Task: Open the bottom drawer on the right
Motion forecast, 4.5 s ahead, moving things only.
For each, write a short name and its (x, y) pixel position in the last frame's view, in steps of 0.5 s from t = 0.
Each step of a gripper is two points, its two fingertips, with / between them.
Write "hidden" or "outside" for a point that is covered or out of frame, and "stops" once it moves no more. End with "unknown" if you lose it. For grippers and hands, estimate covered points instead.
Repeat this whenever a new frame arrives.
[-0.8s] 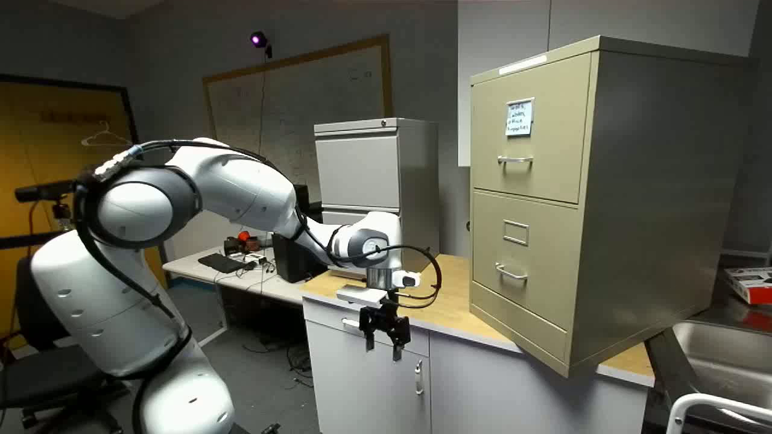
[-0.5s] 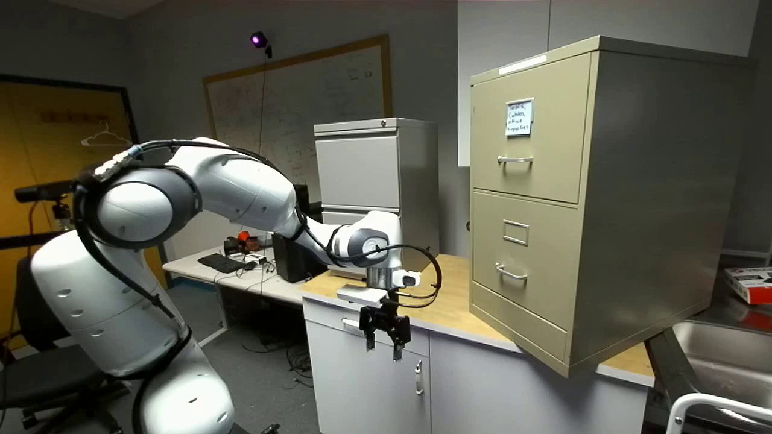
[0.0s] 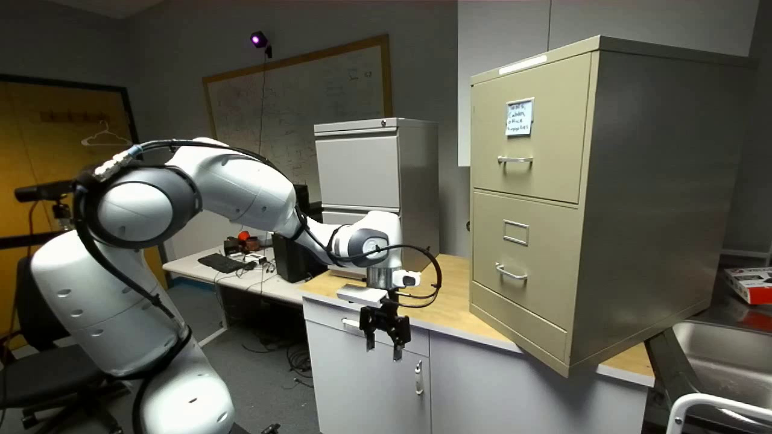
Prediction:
gripper: (398, 359)/(372, 349) (398, 361)/(373, 350) (416, 340)/(392, 328) (446, 307)/(423, 292) (473, 286)/(452, 265) (497, 279)/(479, 253) (515, 290)/(500, 261) (528, 292)/(514, 263) (516, 288)/(511, 276) (512, 283)/(511, 281)

